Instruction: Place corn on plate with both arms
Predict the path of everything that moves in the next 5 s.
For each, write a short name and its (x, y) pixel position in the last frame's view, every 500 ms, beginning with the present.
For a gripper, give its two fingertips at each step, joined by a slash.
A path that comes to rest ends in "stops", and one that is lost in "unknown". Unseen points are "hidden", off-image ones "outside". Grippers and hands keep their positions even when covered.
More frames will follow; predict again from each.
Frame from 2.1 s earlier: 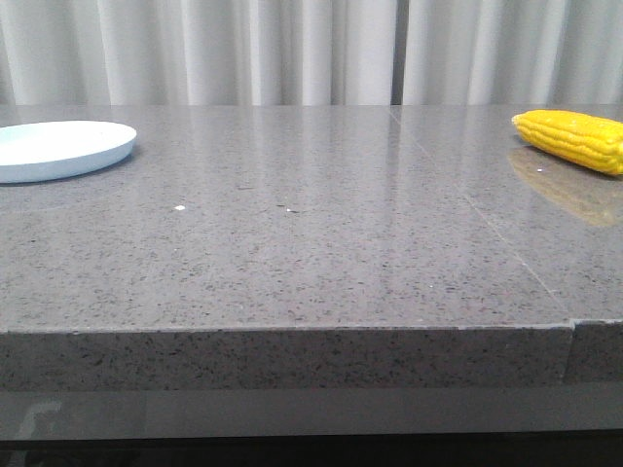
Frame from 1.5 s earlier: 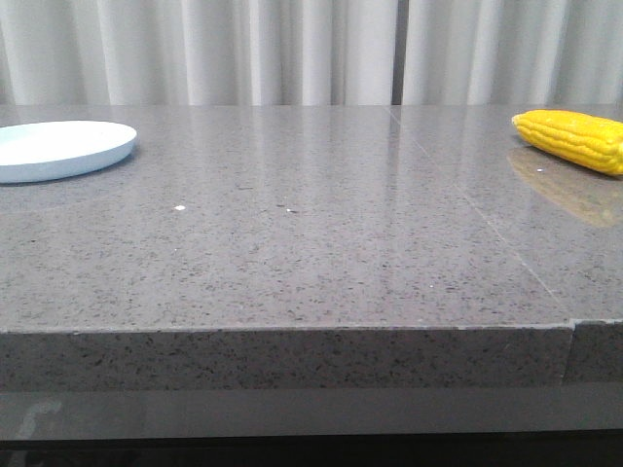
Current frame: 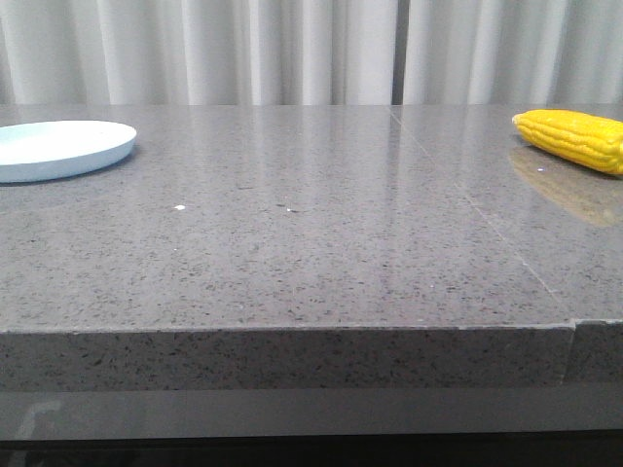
light blue plate: (48, 152) (48, 152) (48, 152) (47, 151) (46, 151) (46, 151) (48, 149) (102, 107) (224, 119) (282, 153) (289, 174)
robot's left gripper: outside outside outside outside outside outside outside outside (163, 35)/(164, 35) (222, 105)/(223, 105) (185, 87)/(224, 81)

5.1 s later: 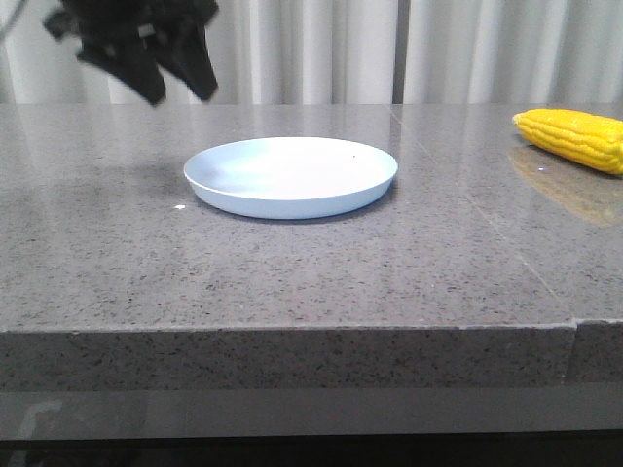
yellow corn cob: (576, 141) (576, 141) (576, 141) (576, 141) (576, 141) (576, 141) (577, 141) (558, 112) (434, 52) (335, 104) (289, 154)
robot's left gripper: (175, 54)/(216, 50) outside outside outside stops
robot's right gripper: outside outside outside outside outside (595, 62)/outside (551, 127)/(611, 122) (560, 137)/(601, 133) (422, 37)/(462, 38) (276, 100)/(317, 102) (265, 141)/(319, 140)

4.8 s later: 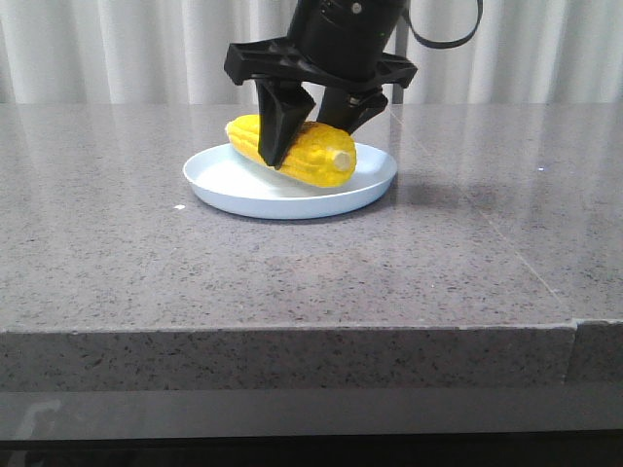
robot's right gripper: (271, 142)/(314, 141) (288, 77)/(345, 76) outside outside outside outside outside outside outside outside outside

